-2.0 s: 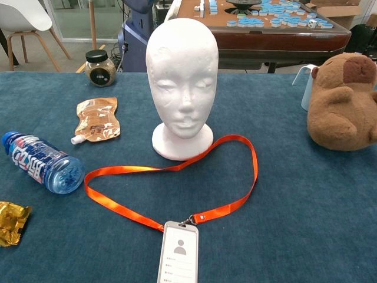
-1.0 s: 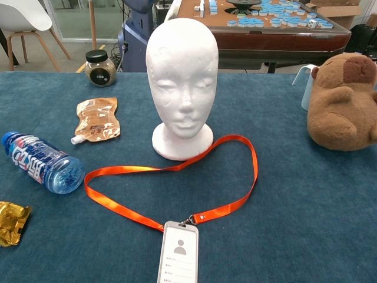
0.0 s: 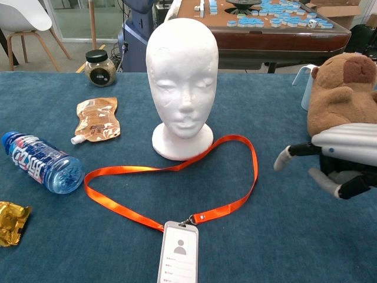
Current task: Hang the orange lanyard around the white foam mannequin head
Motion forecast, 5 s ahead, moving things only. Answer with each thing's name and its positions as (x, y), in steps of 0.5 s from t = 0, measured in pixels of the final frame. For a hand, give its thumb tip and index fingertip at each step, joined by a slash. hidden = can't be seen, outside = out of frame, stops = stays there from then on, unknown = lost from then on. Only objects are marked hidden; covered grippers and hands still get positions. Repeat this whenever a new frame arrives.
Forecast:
orange lanyard with white badge: (174, 215) (174, 215) (183, 217) (201, 221) stops
left robot hand: outside outside outside outside outside (0, 134)/(23, 100) (57, 149)/(82, 120) (95, 161)/(111, 141) (114, 169)/(124, 152) (121, 174)/(128, 160) (124, 174)/(128, 165)
right robot hand: (310, 171)/(277, 169) (272, 181)/(246, 181) (305, 209)/(274, 206) (349, 229)/(309, 214) (347, 209)/(305, 173) (376, 172)/(335, 113) (376, 170)/(338, 110) (376, 172)/(338, 113) (376, 174)/(342, 115) (376, 175)/(345, 116) (376, 176)/(349, 117)

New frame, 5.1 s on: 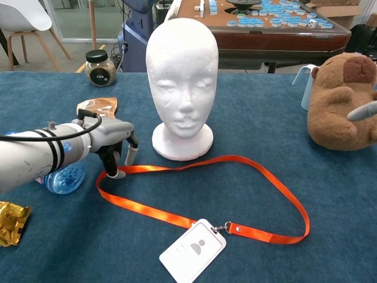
orange lanyard with white badge: (200, 221) (200, 221) (200, 221) (199, 221) (198, 222) (198, 222) (197, 223) (197, 223) (197, 223) (198, 210) (194, 179)
left robot hand: (124, 175)/(128, 166) (125, 173)/(127, 168) (131, 176)/(130, 172) (130, 180)/(128, 176) (128, 182)/(126, 177) (126, 183)/(124, 178) (124, 184)/(122, 180) (124, 185)/(122, 180) (123, 181)/(121, 177) (119, 151)/(117, 146) (112, 89)/(110, 83)
right robot hand: (376, 176)/(349, 117) (376, 176)/(353, 117) (376, 177)/(353, 118) (337, 171)/(313, 136) (289, 169)/(276, 146) (264, 169)/(256, 152) (246, 169)/(242, 157) (239, 168)/(241, 162) (236, 165)/(240, 161) (249, 136)/(254, 131) (269, 75)/(275, 69)

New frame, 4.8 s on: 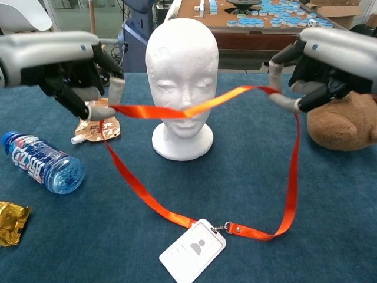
orange lanyard with white badge: (199, 192) (186, 158) (178, 129) (174, 108) (176, 105) (174, 123) (170, 148) (170, 155) stops
left robot hand: (114, 111)/(113, 106) (108, 57)/(105, 50) (111, 36)/(108, 29) (118, 22)/(115, 15) (127, 23)/(125, 16) (129, 30)/(130, 10) (105, 36)/(100, 0) (52, 54)/(62, 12) (23, 102)/(56, 73) (51, 147)/(91, 130) (98, 161)/(134, 145)
right robot hand: (270, 97)/(275, 91) (267, 44)/(274, 37) (255, 22)/(261, 15) (248, 7)/(253, 1) (249, 8)/(254, 1) (244, 27)/(250, 2) (249, 39)/(256, 0) (296, 44)/(302, 0) outside outside outside

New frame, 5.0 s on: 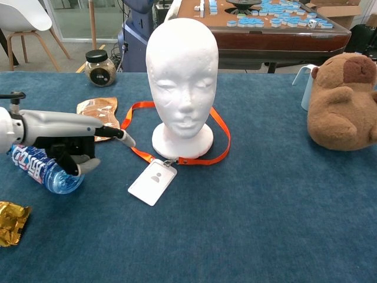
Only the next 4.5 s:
orange lanyard with white badge: (170, 156) (170, 156) (170, 152) (166, 166) (163, 169) (165, 173) (176, 182) (179, 185) stops
left robot hand: (98, 161)/(134, 145) (126, 168)/(155, 153) (134, 175)/(161, 160) (137, 201)/(168, 183) (103, 191)/(137, 172) (101, 210)/(137, 193) (113, 231)/(151, 213) (119, 246)/(160, 228) (98, 231)/(143, 208) (22, 159)/(69, 130)

